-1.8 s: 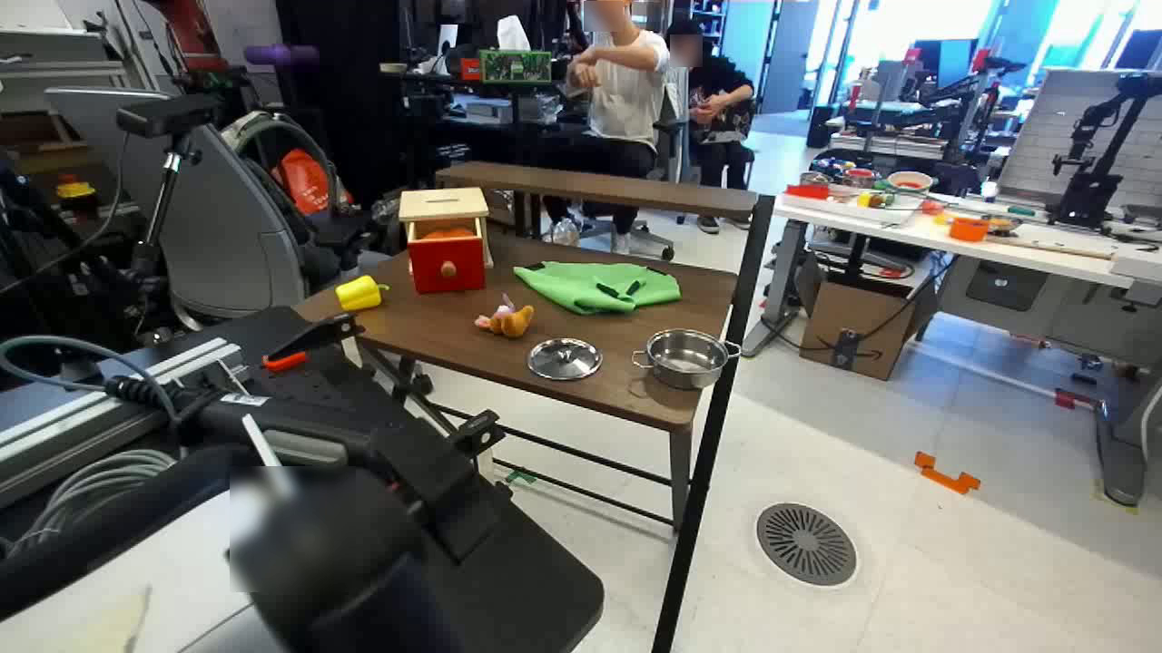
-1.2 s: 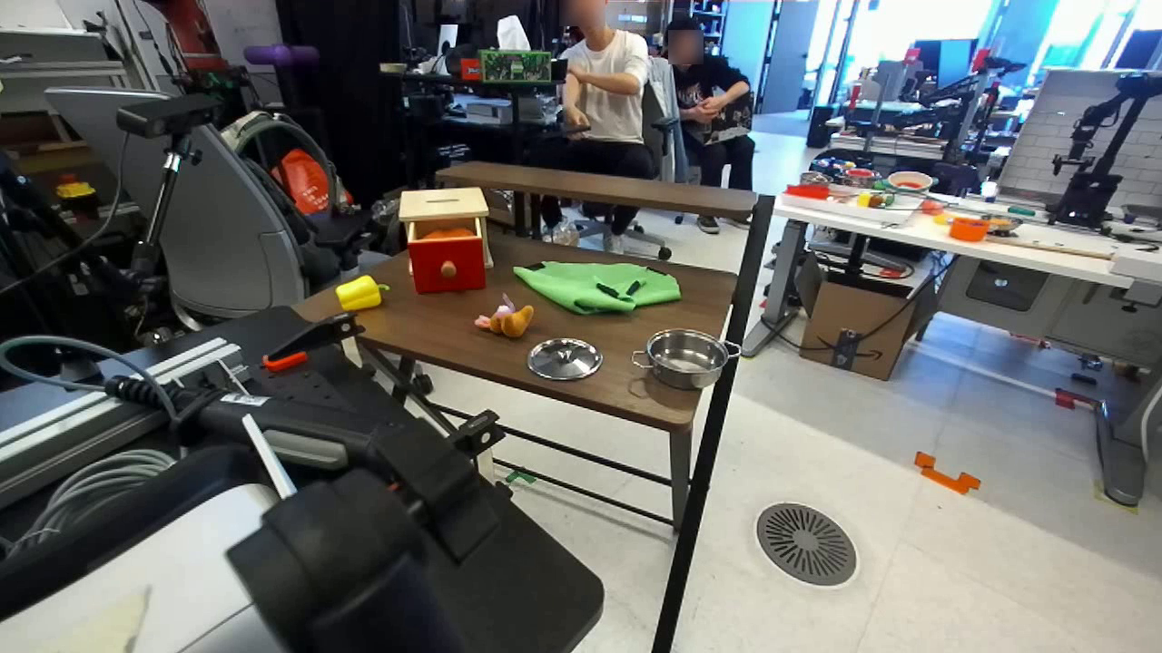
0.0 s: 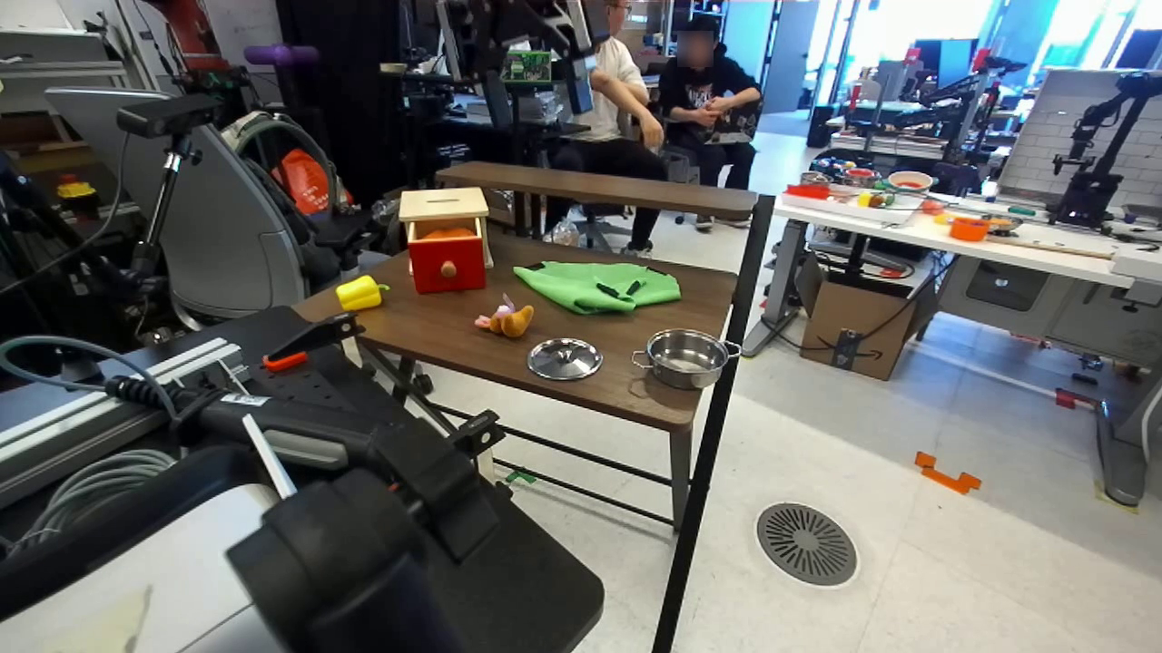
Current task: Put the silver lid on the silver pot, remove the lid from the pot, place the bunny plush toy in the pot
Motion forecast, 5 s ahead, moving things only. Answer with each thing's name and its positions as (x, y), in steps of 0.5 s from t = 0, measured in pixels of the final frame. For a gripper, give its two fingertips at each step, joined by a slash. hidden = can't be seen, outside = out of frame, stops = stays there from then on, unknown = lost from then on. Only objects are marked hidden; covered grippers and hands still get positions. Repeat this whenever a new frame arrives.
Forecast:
silver lid: (565, 359) (565, 359) (565, 359) (565, 359) (565, 359) (566, 359) (576, 348) (595, 326) (614, 304) (652, 310) (670, 329)
gripper: (584, 110)/(509, 123) (569, 241)/(510, 227) (565, 318)/(514, 294) (577, 349)/(527, 324) (581, 355)/(533, 331) (577, 362)/(545, 345) (572, 359)/(561, 354) (575, 342)/(564, 337) (599, 294)/(587, 290) (657, 314)/(644, 309) (683, 332)/(670, 327)

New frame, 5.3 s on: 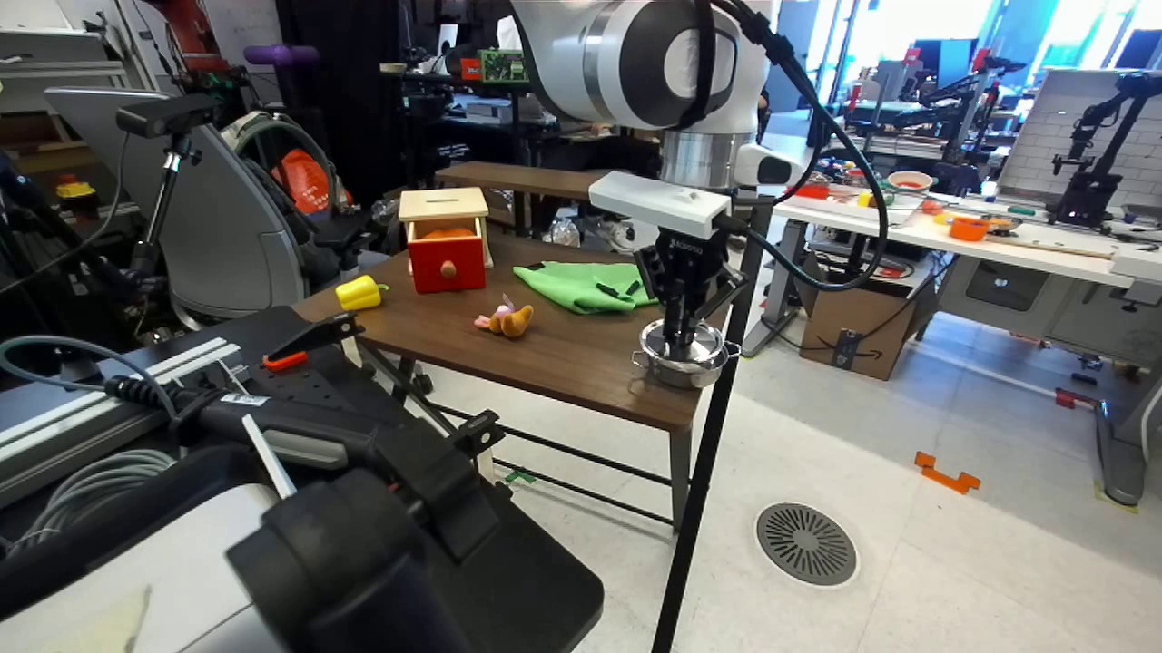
gripper: (685, 343)/(672, 337) (698, 349)/(684, 343) (704, 349)/(691, 343) (698, 352)/(685, 346) (701, 351)/(674, 339) (729, 342)/(671, 317) (746, 306)/(683, 284) (720, 324)/(659, 299) (704, 346)/(654, 324) (702, 355)/(668, 340) (710, 358)/(684, 347)

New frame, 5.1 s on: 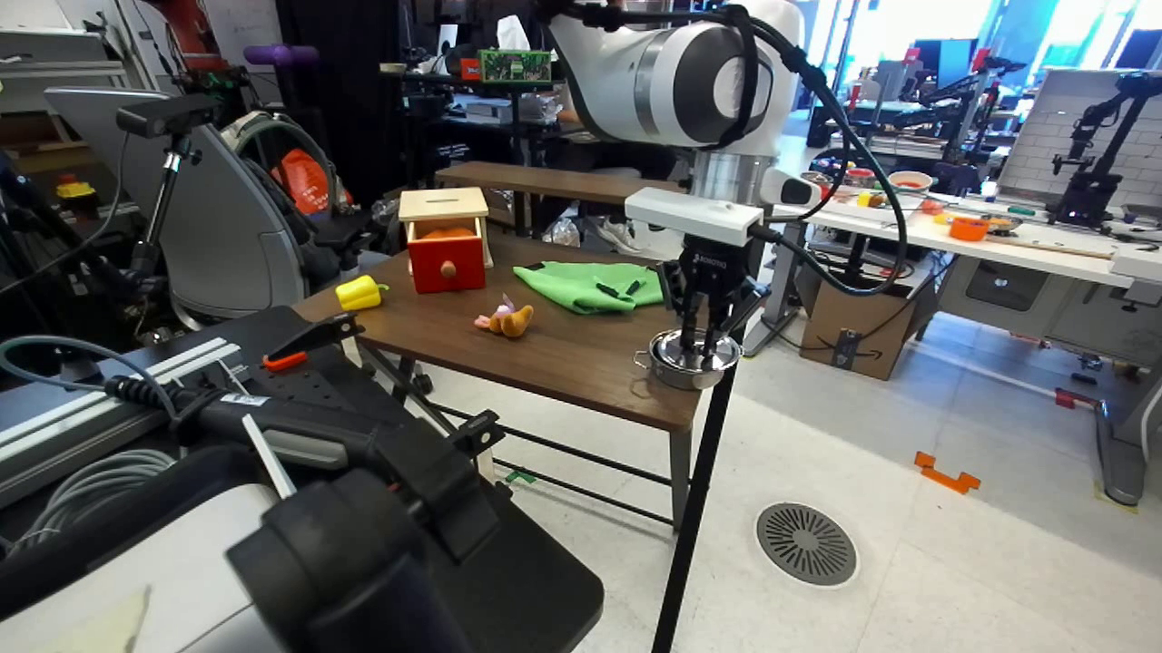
silver lid: (695, 348) (703, 346) (686, 310) (606, 300) (582, 333) (573, 361) stops
gripper: (709, 357)/(687, 348) (711, 354)/(697, 349) (688, 314)/(675, 310) (610, 299)/(598, 296) (586, 335)/(573, 331) (578, 364)/(564, 360) (603, 350)/(556, 337) (597, 301)/(540, 287) (568, 296)/(512, 283) (549, 312)/(493, 298) (528, 339)/(489, 328)

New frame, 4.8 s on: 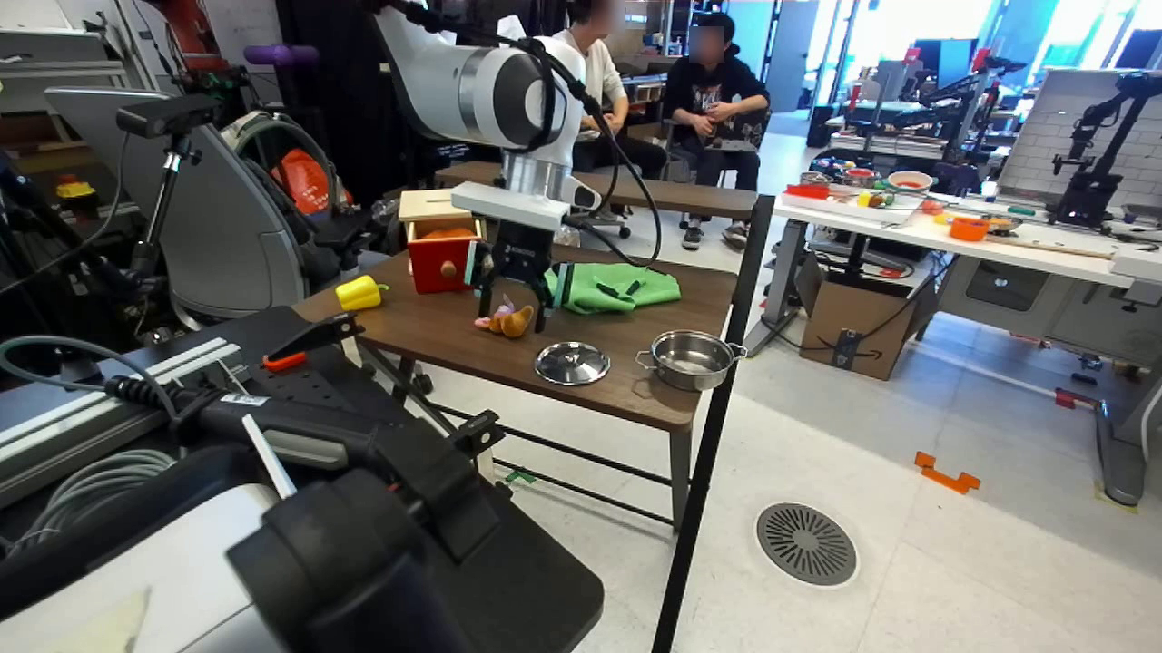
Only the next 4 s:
orange bunny plush toy: (507, 321) (513, 316) (568, 278) (638, 284) (679, 305) (684, 330) (688, 341) (692, 350) (695, 359)
gripper: (538, 330)/(487, 316) (527, 331)/(506, 325) (576, 291)/(562, 289) (651, 301)/(636, 298) (692, 325)/(675, 321) (699, 348)/(684, 343) (708, 361)/(693, 356) (714, 362)/(699, 357) (732, 365)/(684, 350)

